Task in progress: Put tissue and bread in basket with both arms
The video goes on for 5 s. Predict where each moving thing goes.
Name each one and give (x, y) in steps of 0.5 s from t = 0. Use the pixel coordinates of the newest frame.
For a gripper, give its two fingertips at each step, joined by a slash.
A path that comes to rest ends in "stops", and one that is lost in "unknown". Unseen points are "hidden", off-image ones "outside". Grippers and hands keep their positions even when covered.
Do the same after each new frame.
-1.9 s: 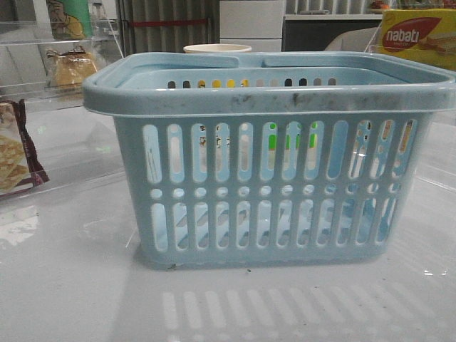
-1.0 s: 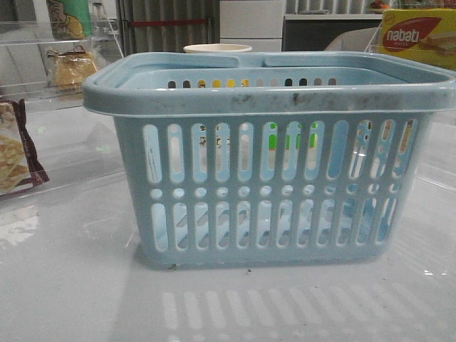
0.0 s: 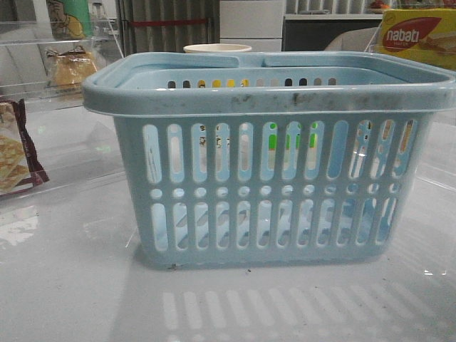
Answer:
black tissue pack: hidden hidden hidden hidden hidden hidden hidden hidden (312, 120) (348, 212) (348, 212)
right gripper: outside outside outside outside outside outside outside outside (284, 32)/(327, 36) (290, 2)/(345, 3) outside

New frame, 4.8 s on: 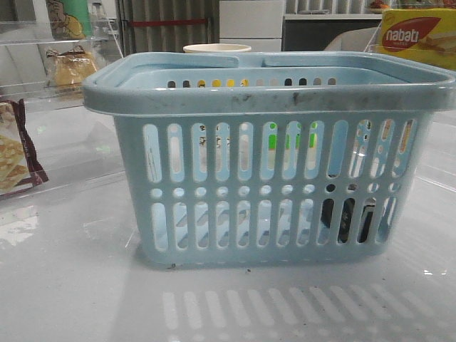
bread in clear wrapper: (73, 70) (73, 70) (73, 70) (73, 70) (72, 68) (71, 67) (69, 20) (104, 45) (161, 111) (218, 178) (229, 191)
left gripper: outside outside outside (5, 49)/(71, 57) (26, 57)/(75, 61) (47, 64)/(79, 66) outside outside outside outside outside

